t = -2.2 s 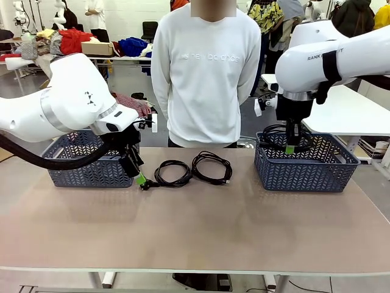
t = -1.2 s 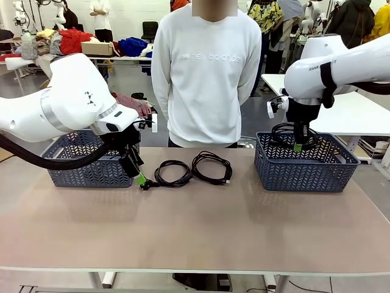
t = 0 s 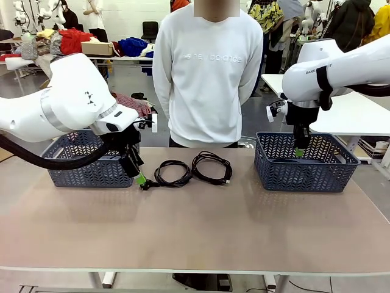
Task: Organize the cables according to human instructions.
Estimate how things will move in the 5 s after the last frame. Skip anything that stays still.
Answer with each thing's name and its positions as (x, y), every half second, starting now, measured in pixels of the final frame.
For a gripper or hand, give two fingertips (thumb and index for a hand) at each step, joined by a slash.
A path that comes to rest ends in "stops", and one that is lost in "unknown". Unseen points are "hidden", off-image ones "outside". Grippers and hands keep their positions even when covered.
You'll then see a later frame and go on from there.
hand on the left: outside outside outside outside outside outside outside outside (166, 144)/(166, 148) (163, 147)/(162, 151) (159, 149)/(158, 154)
hand on the right: outside outside outside outside outside outside outside outside (245, 137)/(249, 141) (270, 126)/(279, 133) (286, 120)/(298, 130)
robot's right gripper: (298, 146)/(300, 156) (298, 143)/(301, 155) (300, 142)/(303, 155) (299, 142)/(302, 155) (296, 142)/(295, 154) (284, 156)/(280, 170) (274, 164)/(268, 179) stops

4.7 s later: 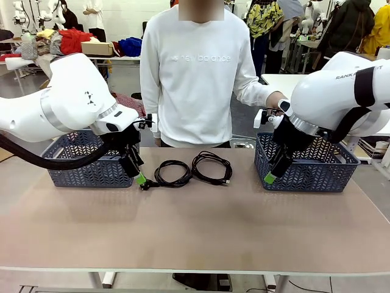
hand on the left: (160, 148)/(159, 153) (158, 150)/(157, 155) (164, 150)/(163, 154) stops
robot's right gripper: (272, 166)/(267, 181) (272, 166)/(267, 181) (270, 165)/(265, 180) (245, 161)/(240, 174) (230, 158)/(225, 172) (225, 160)/(219, 173) (224, 160)/(218, 173) (220, 166)/(215, 179) (215, 167)/(208, 181) (212, 169)/(205, 183) (211, 171)/(204, 184)

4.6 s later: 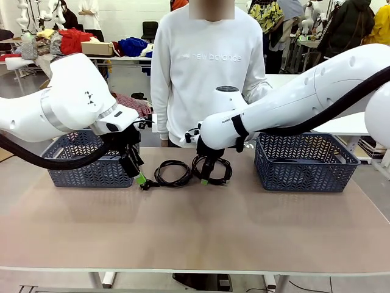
black cable with silver connector: (212, 168) (212, 168) (212, 168) (212, 169) (211, 167) (213, 160) (215, 148) (227, 136) (246, 131) (252, 131) (254, 130)
hand on the left: (166, 150)/(165, 154) (166, 150)/(165, 154) (167, 150)/(166, 154) (167, 149)/(166, 154) (167, 149)/(166, 154) (170, 142)/(169, 146) outside outside outside outside outside
hand on the right: (286, 125)/(297, 133) (286, 125)/(297, 133) (286, 125)/(297, 133) (284, 124)/(295, 133) (275, 123)/(284, 132) (244, 144)/(248, 147) outside outside outside outside outside
robot's right gripper: (212, 170)/(205, 183) (211, 171)/(204, 184) (210, 175)/(205, 183) (207, 179)/(206, 180) (207, 177)/(206, 179) (208, 169)/(206, 171) (212, 159)/(211, 161) (228, 146)/(228, 147) (254, 140)/(254, 142) stops

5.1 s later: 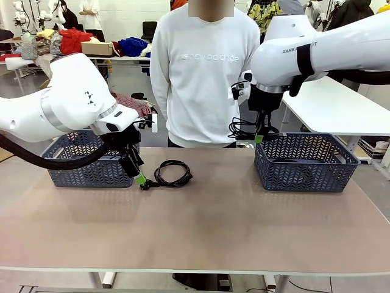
black cable with silver connector: (254, 130) (280, 120) (302, 128) (302, 129) (297, 133) (299, 142) (298, 150) (297, 158) (296, 165) stops
robot's right gripper: (258, 139)/(258, 141) (282, 130)/(282, 132) (304, 139)/(304, 141) (303, 140)/(303, 142) (301, 144)/(301, 146) (300, 144)/(300, 151) (300, 140)/(301, 154) (300, 139)/(301, 155) (301, 140)/(301, 155) (297, 137)/(297, 152) (284, 133)/(280, 149)

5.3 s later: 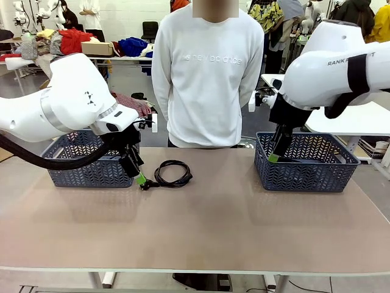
hand on the right: outside outside outside (252, 124)/(263, 129) (267, 124)/(279, 132) (280, 126)/(292, 136) (285, 128)/(300, 139) (290, 129)/(304, 141) (292, 130)/(306, 141) stops
robot's right gripper: (275, 143)/(272, 160) (265, 156)/(262, 174) (266, 158)/(262, 176) (266, 158)/(262, 176) (266, 158)/(262, 176) (266, 158)/(262, 176) (266, 158)/(262, 176) (250, 154)/(247, 172) (219, 151)/(217, 168) (205, 158)/(205, 175) (204, 161)/(203, 177)

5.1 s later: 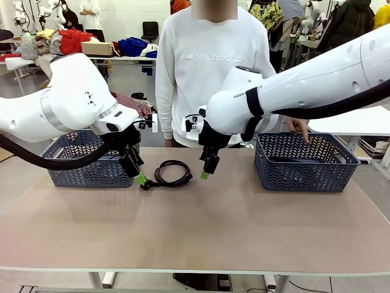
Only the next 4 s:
hand on the right: (294, 131)/(308, 142) (298, 133)/(311, 144) stops
robot's right gripper: (204, 161)/(203, 177) (203, 162)/(202, 178) (189, 166)/(187, 182) (178, 169)/(175, 184) (173, 175)/(170, 190) (173, 176)/(169, 190) (174, 176)/(169, 190) (174, 178)/(170, 190) (172, 182)/(170, 187)

